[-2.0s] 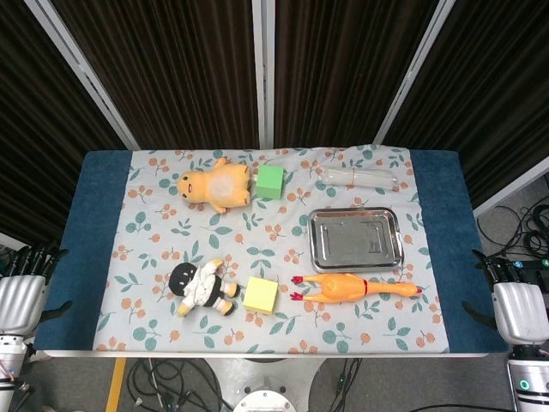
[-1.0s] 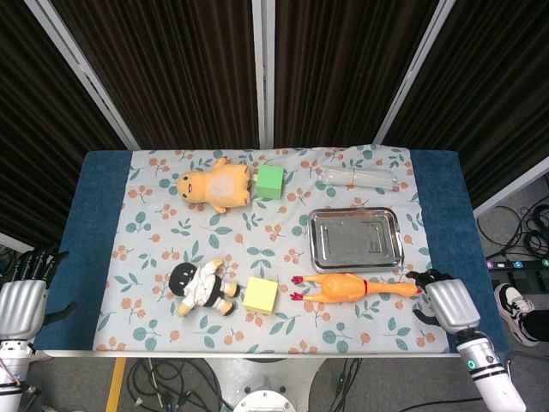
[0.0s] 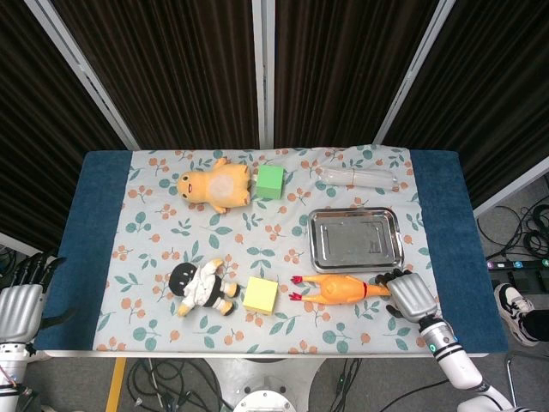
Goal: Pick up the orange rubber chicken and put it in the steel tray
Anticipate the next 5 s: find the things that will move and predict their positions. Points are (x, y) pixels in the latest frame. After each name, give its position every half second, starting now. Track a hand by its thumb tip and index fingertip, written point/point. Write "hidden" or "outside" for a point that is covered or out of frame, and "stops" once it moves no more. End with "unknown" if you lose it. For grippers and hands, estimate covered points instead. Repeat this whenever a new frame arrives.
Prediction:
orange rubber chicken: (349, 289) (349, 289) (347, 284) (344, 269) (310, 249) (280, 240) (266, 237) (259, 236) (254, 235) stops
left robot hand: (75, 309)/(65, 258) (72, 313)/(63, 261) (75, 308)/(66, 257) (103, 286)/(93, 231) (171, 271)/(181, 212) (215, 262)/(234, 213) (230, 265)/(248, 220) (233, 263)/(247, 219) (236, 259)/(247, 219) (237, 251)/(242, 221) (235, 245)/(236, 219)
right robot hand: (387, 306)/(376, 280) (381, 299)/(373, 279) (377, 293)/(370, 276) (380, 276)/(370, 259) (344, 253)/(332, 236) (312, 239)/(298, 224) (294, 235)/(281, 219) (286, 234)/(273, 218) (282, 233)/(268, 218) (280, 235)/(266, 220) (279, 240)/(266, 226)

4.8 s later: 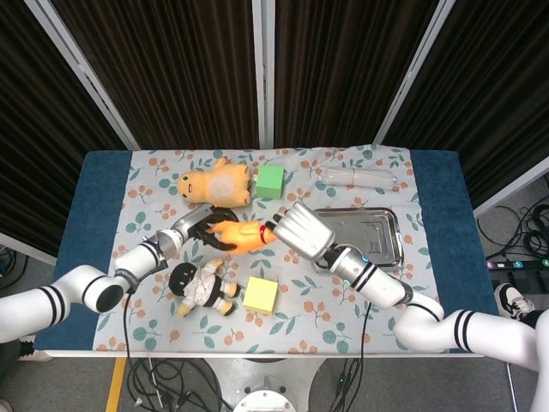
orange rubber chicken: (251, 234) (252, 234) (252, 234) (252, 236) (251, 237) (250, 235) (254, 232) (274, 232) (332, 231) (358, 231) (363, 234)
left robot hand: (236, 247)/(238, 221) (234, 241)/(232, 216) (235, 246)/(239, 209) (237, 252)/(246, 212) (238, 252)/(244, 219) (236, 244)/(236, 220) (230, 241)/(231, 210) (215, 243)/(221, 197) (195, 243)/(197, 195) (189, 243)/(190, 195) (189, 242)/(188, 195)
right robot hand: (279, 239)/(266, 224) (280, 241)/(266, 228) (280, 236)/(267, 222) (280, 234)/(266, 220) (278, 237)/(265, 222) (278, 239)/(264, 225) (285, 238)/(271, 223) (311, 236)/(297, 217) (369, 243)/(362, 225) (391, 247)/(387, 230) (392, 251)/(390, 234)

